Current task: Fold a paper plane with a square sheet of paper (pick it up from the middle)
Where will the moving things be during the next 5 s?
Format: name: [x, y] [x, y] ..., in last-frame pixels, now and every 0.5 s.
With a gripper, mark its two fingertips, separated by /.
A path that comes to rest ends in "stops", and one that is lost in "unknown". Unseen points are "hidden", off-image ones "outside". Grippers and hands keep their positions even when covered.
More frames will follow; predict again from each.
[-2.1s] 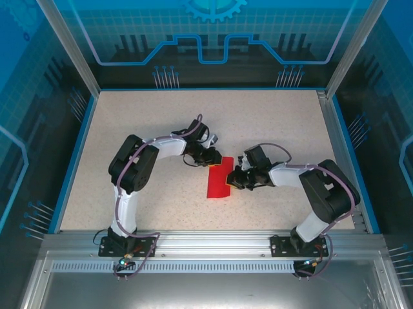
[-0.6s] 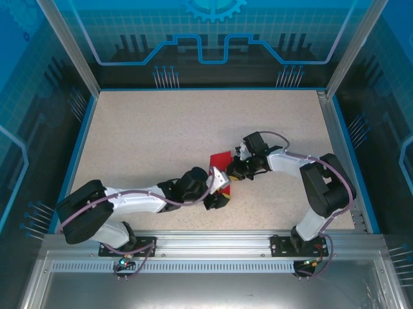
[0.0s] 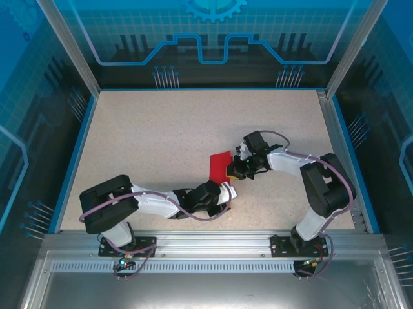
robot's left gripper: [223, 193]/[228, 204] [224, 189]/[228, 196] [225, 191]/[227, 194] [225, 190]/[226, 193] [225, 189]/[225, 189] [221, 188]/[221, 188] [222, 187]/[222, 187] [220, 189]/[220, 189] [216, 181]/[216, 181] [214, 181]/[214, 181] [213, 180]/[213, 180]
robot's right gripper: [227, 175]/[227, 176] [227, 176]/[227, 176] [227, 175]/[228, 176] [228, 175]/[229, 176] [228, 175]/[229, 176] [231, 171]/[236, 173] [228, 168]/[228, 168] stops

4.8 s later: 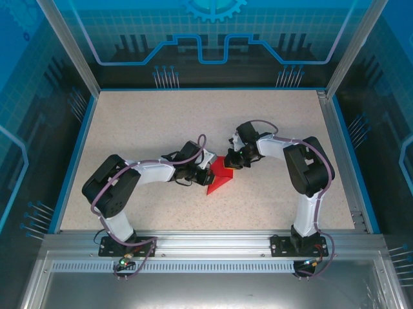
robot's right gripper: [225, 167]/[226, 167] [225, 167]/[226, 167] [225, 167]/[226, 167] [225, 167]/[226, 167] [225, 167]/[226, 167] [225, 167]/[226, 167] [224, 165]/[227, 166] [224, 180]/[224, 180] [212, 190]/[212, 190] [209, 190]/[209, 190] [208, 190]/[208, 190]

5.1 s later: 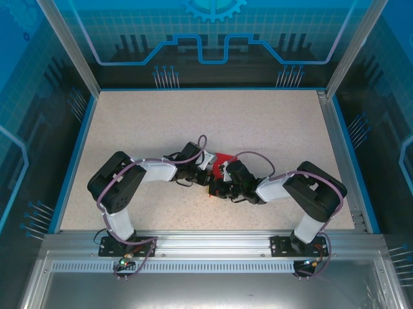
robot's right gripper: [208, 190]/[208, 190] [210, 190]/[210, 190] [209, 193]/[209, 193] [217, 182]/[217, 182] [217, 185]/[217, 185] [218, 187]/[218, 187] [225, 180]/[225, 180] [228, 178]/[228, 178] [232, 179]/[232, 179] [234, 172]/[234, 172] [235, 177]/[235, 177]

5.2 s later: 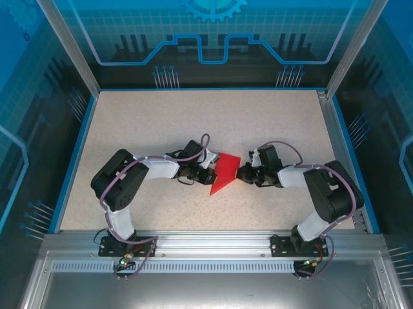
robot's left gripper: [215, 180]/[215, 181] [215, 180]/[215, 181] [215, 180]/[215, 181] [215, 180]/[215, 180] [208, 176]/[213, 178] [217, 182]/[220, 183] [216, 192]/[217, 192] stops
robot's right gripper: [236, 176]/[236, 176] [226, 177]/[226, 177] [229, 178]/[229, 178] [224, 176]/[224, 176] [224, 177]/[224, 177] [225, 177]/[225, 177] [225, 176]/[226, 176] [220, 175]/[220, 175] [220, 180]/[220, 180] [222, 174]/[222, 174] [224, 179]/[224, 179]

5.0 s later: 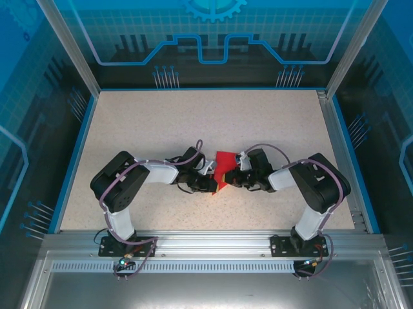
robot's left gripper: [216, 191]/[216, 191] [216, 191]/[216, 191] [216, 191]/[216, 191] [213, 192]/[213, 192] [208, 198]/[208, 198] [215, 179]/[217, 179] [214, 180]/[215, 180] [213, 181]/[214, 181] [212, 179]/[215, 180] [215, 181]/[222, 183] [214, 186]/[221, 190]
robot's right gripper: [223, 179]/[223, 179] [235, 171]/[235, 171] [221, 179]/[221, 179] [221, 181]/[221, 181] [221, 181]/[221, 181] [224, 171]/[226, 172] [232, 174]/[238, 176] [229, 175]/[235, 179] [225, 170]/[230, 173] stops

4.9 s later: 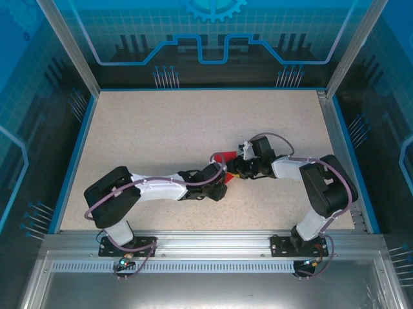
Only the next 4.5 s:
robot's left gripper: [214, 186]/[222, 190] [212, 185]/[219, 189] [213, 186]/[218, 188] [215, 187]/[216, 187] [217, 187]/[217, 187] [214, 187]/[214, 187] stops
robot's right gripper: [224, 170]/[229, 172] [224, 170]/[228, 172] [224, 169]/[228, 171] [226, 167]/[231, 169] [235, 167]/[240, 170] [226, 174]/[227, 174] [219, 168]/[220, 169] [219, 170]/[220, 170] [218, 168]/[219, 169] [214, 167]/[216, 168]

